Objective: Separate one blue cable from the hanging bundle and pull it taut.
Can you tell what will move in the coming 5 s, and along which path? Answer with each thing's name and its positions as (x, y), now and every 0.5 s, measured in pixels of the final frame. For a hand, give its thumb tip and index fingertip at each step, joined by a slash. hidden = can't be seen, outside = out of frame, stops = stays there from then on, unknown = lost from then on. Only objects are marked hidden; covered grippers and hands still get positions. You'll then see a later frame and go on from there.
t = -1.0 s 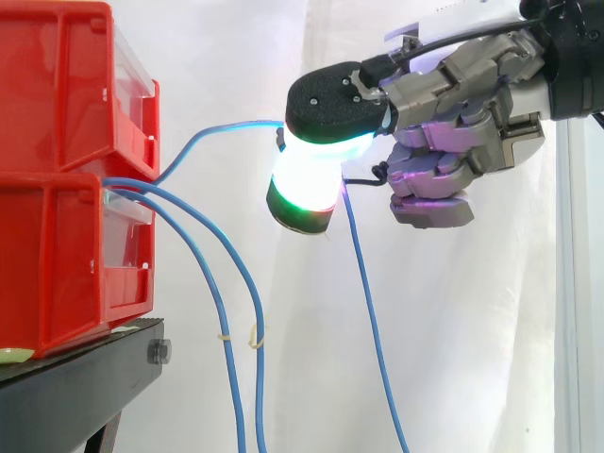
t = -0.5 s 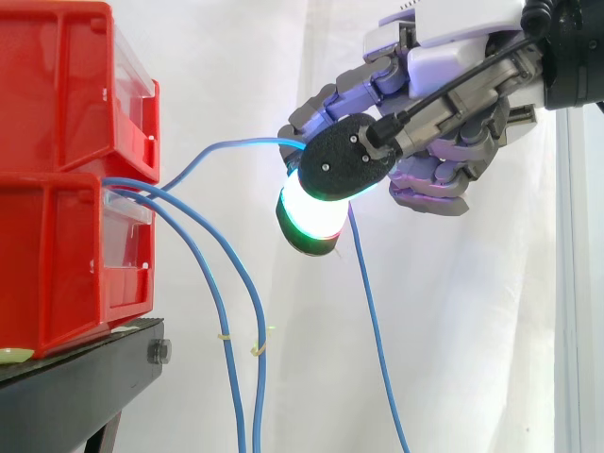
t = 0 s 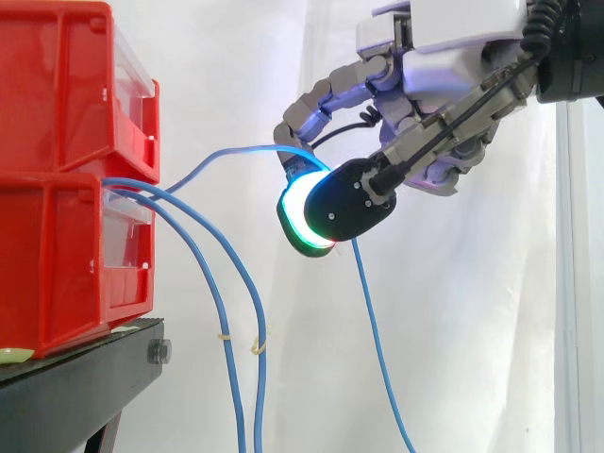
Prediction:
blue cable: (349, 215) (387, 146) (344, 57) (344, 66) (379, 105) (413, 143) (433, 165) (448, 167) (452, 155) (455, 150) (453, 146)
five-fingered robot hand: (324, 217)/(310, 226) (371, 174)/(350, 159) (343, 98)/(328, 80) (343, 102)/(329, 101) (371, 121)/(350, 134) (399, 140)/(371, 166) (418, 155)/(386, 187) (442, 155)/(408, 194) (453, 143)/(420, 184) (463, 137)/(427, 175) (467, 133)/(429, 170)

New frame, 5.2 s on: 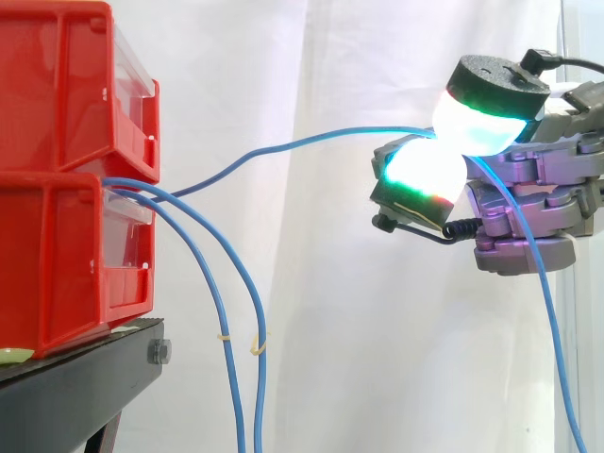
blue cable: (453, 144) (451, 141) (450, 138) (437, 133) (432, 121) (420, 142) (396, 189) (382, 204) (380, 200) (383, 182) (385, 165)
five-fingered robot hand: (469, 131)/(430, 168) (458, 108)/(429, 165) (446, 85)/(428, 163) (447, 96)/(428, 162) (451, 100)/(426, 151) (483, 122)/(460, 173) (537, 168)/(519, 222) (579, 181)/(568, 236) (598, 164)/(589, 218) (575, 116)/(556, 167) (562, 98)/(543, 148)

